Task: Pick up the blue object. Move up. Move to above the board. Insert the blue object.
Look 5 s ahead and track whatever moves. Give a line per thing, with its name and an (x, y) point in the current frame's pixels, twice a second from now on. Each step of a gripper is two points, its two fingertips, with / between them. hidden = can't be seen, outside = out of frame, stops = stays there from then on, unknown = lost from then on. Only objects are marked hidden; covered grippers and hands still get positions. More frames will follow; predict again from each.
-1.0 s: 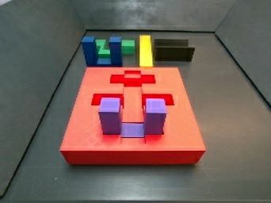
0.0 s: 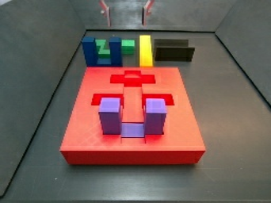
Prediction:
blue U-shaped block: (102, 53) (102, 53) (102, 53) (102, 53) (101, 53) (101, 53) (101, 52) (100, 51) (97, 33) (94, 9) (93, 0)
gripper: (143, 24)/(110, 26) (139, 35)/(108, 36) (136, 41)/(105, 40) (133, 46)/(102, 44) (129, 51)/(99, 49) (120, 51)/(107, 50) (121, 50)/(108, 50) (120, 49)/(107, 48) (119, 32)/(105, 31) outside outside

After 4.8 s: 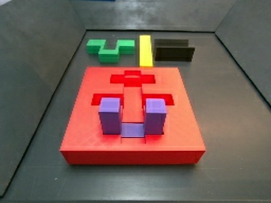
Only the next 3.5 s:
blue U-shaped block: (93, 0) hidden hidden (129, 18) (145, 43) (144, 54) (134, 60) (131, 65)
gripper: outside outside outside outside (173, 35)/(154, 35) (170, 48)/(152, 48) (157, 51)/(140, 51) (156, 59)/(139, 60)

